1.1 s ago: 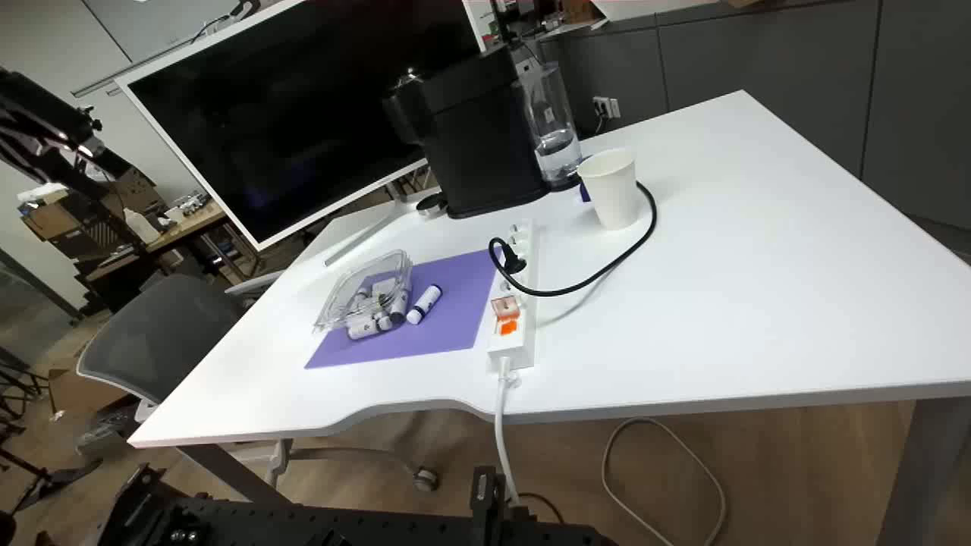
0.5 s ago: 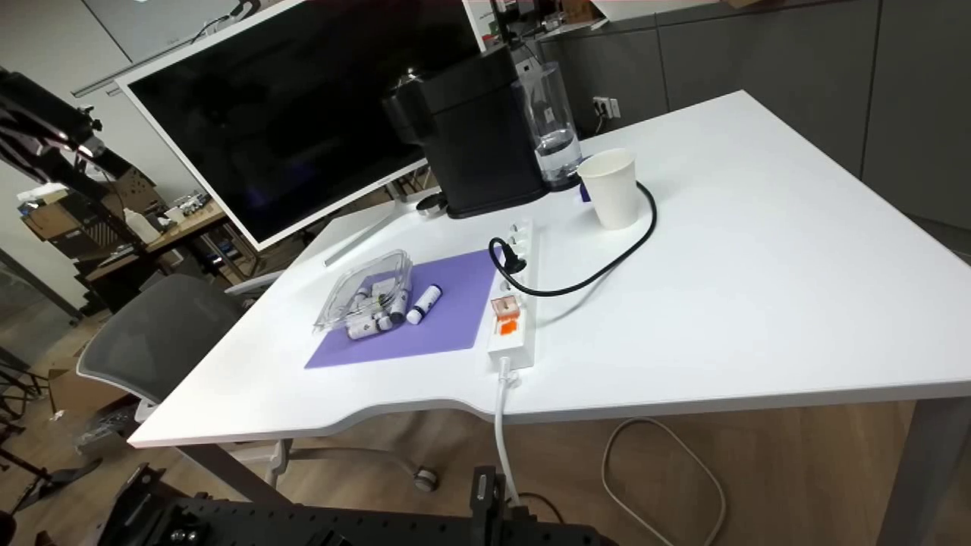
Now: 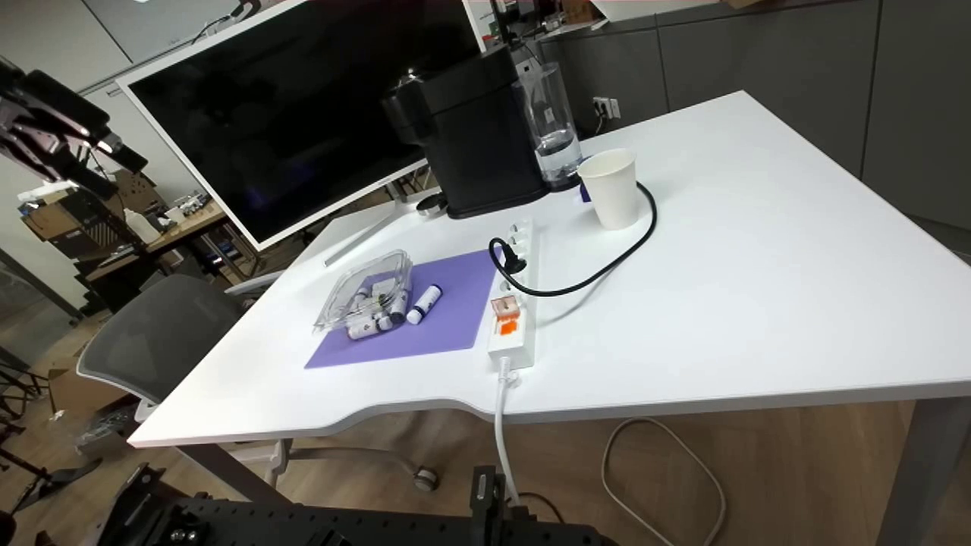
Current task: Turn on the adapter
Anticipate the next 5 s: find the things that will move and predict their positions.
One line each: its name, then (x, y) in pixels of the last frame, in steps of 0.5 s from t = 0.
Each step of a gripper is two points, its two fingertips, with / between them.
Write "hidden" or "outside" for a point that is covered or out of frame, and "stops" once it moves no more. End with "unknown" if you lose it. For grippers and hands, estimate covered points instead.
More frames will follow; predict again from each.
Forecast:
gripper: (141, 166)/(113, 191) (242, 172)/(200, 196) (351, 201)/(301, 221) (376, 223)/(325, 240) (411, 232)/(360, 248) (470, 272)/(435, 280) (477, 297)/(472, 299) (485, 309)/(485, 309) (488, 312)/(487, 312) (505, 317)/(505, 317) (510, 322)/(510, 322)

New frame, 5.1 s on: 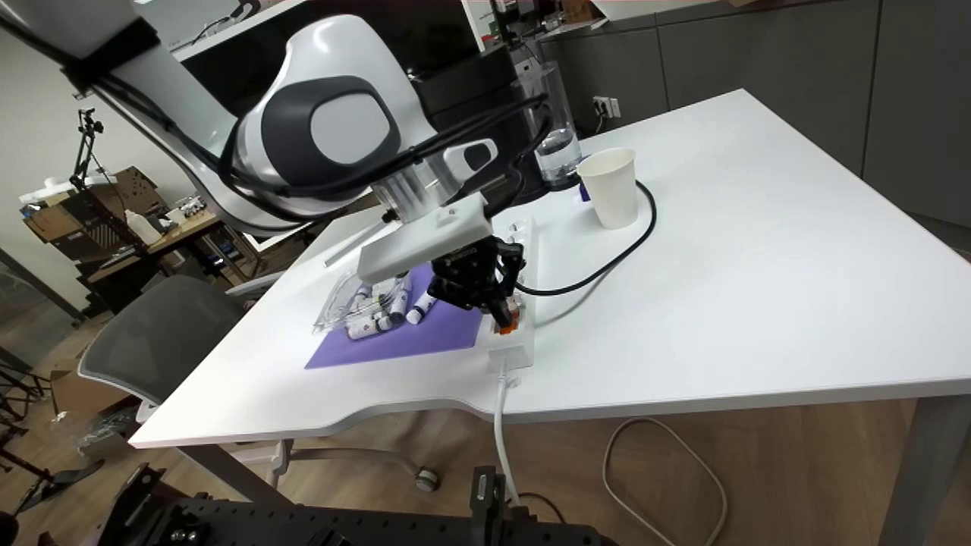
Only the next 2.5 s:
gripper: (509, 322)/(509, 322) (512, 323)/(512, 323) (514, 324)/(514, 324) (516, 324)/(515, 325) (513, 323)/(513, 323) (504, 290)/(473, 301)

